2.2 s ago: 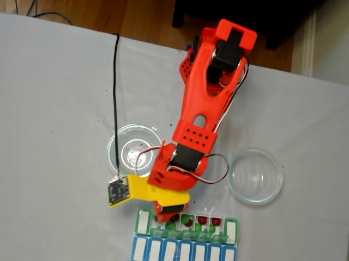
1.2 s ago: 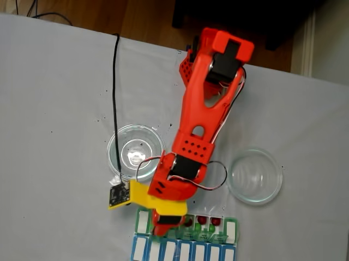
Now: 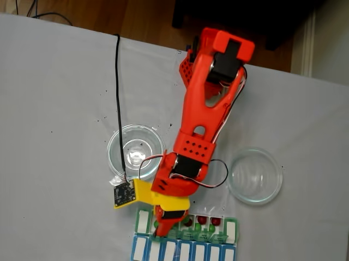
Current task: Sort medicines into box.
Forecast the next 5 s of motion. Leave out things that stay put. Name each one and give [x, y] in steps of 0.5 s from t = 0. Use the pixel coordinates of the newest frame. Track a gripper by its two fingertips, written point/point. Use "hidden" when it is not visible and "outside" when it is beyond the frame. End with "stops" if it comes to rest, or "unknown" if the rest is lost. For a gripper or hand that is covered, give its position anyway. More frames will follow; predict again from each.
robot gripper: [154, 235]/[162, 237] [154, 204]/[162, 206] [165, 192]/[172, 195] [184, 208]/[190, 210] [204, 231]/[209, 233] [223, 254]/[227, 256] [221, 246]/[226, 247] [217, 241]/[221, 242] [215, 237]/[219, 238] [215, 234]/[220, 234] [213, 226]/[218, 226]

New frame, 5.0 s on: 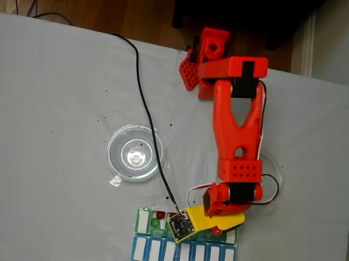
robot gripper: [213, 226]/[218, 226] [210, 216]/[214, 217] [203, 241]/[207, 243] [210, 239]/[215, 240] [208, 237]/[213, 238] [206, 236]/[211, 237] [207, 228]/[212, 230] [208, 234]/[212, 235] [203, 237]/[207, 239] [194, 239]/[199, 241] [193, 241]/[197, 242]

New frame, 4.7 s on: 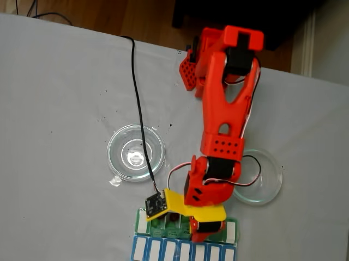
green WED pillbox lid: [188, 233] [187, 232] [187, 232] [187, 231] [187, 228] stops
robot gripper: [191, 240]/[195, 242] [193, 239]/[198, 240] [191, 239]/[195, 240] [187, 238]/[191, 239] [187, 230]/[191, 231] [188, 226]/[192, 226] [189, 226]/[193, 226] [180, 232]/[184, 234] [162, 233]/[167, 235] [166, 233]/[170, 235] [169, 234]/[173, 235]

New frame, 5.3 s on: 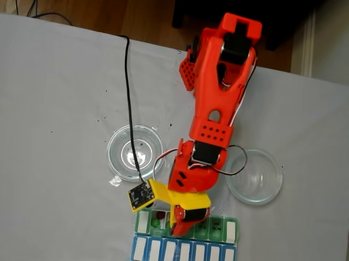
green THU pillbox lid: [172, 231] [173, 226] [173, 224] [173, 224] [173, 224] [173, 224] [173, 224] hidden hidden hidden [173, 224]
green FRI pillbox lid: [158, 233] [158, 233] [158, 233] [158, 233] [158, 233] [158, 233] [158, 233] hidden hidden hidden [158, 224]
robot gripper: [171, 234]/[175, 235] [172, 228]/[177, 229] [167, 227]/[172, 228] [170, 216]/[174, 217] [169, 216]/[174, 217] [171, 216]/[175, 217] [175, 225]/[179, 227] [151, 246]/[155, 247] [155, 241]/[159, 242] [159, 235]/[163, 236] [163, 229]/[167, 230]

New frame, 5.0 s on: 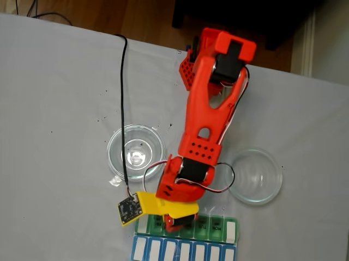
robot gripper: [163, 229]/[167, 230] [160, 228]/[164, 229] [155, 226]/[159, 227] [154, 220]/[158, 221] [159, 222]/[164, 223] [156, 235]/[160, 237] [151, 234]/[155, 236] [158, 229]/[162, 231] stops

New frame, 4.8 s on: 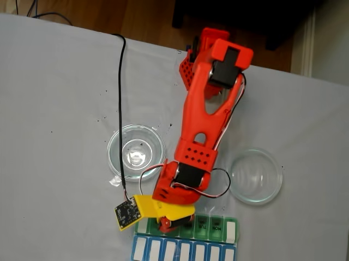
robot gripper: [158, 230]/[162, 232] [156, 226]/[161, 227] [158, 221]/[163, 222] [176, 212]/[180, 213] [194, 203]/[198, 204] [210, 174]/[214, 175] [213, 137]/[217, 138] [200, 118]/[204, 118] [202, 136]/[205, 136] [204, 137]/[207, 137] [204, 137]/[208, 137]

